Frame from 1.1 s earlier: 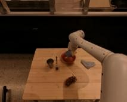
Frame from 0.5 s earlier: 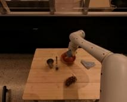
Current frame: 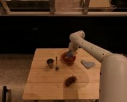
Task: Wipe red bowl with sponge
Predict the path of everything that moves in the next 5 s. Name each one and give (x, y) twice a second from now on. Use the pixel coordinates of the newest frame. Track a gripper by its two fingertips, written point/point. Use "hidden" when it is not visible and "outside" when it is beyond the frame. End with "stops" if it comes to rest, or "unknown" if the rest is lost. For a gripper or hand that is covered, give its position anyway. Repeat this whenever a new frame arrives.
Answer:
blue-grey sponge: (70, 54) (69, 55) (69, 54) (66, 54) (65, 58) (69, 59) (70, 58) (68, 56) (66, 56) (68, 57) (69, 59)
robot's right gripper: (70, 53)/(70, 53) (70, 54)/(70, 53) (70, 53)/(70, 52) (67, 53)/(67, 52) (66, 57)/(65, 56) (69, 59)/(69, 58) (71, 57)/(70, 56) (69, 55)/(68, 54) (65, 55)/(65, 55) (65, 58)/(64, 57) (68, 59)/(68, 58)

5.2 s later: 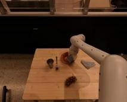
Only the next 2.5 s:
blue-grey sponge: (70, 59) (69, 57) (68, 55) (68, 57) (69, 59) (69, 60)
robot's right gripper: (70, 58)/(70, 57) (70, 55)/(70, 54) (67, 54)/(67, 54) (65, 56)/(64, 56) (66, 59)/(66, 58) (70, 59)/(69, 58)

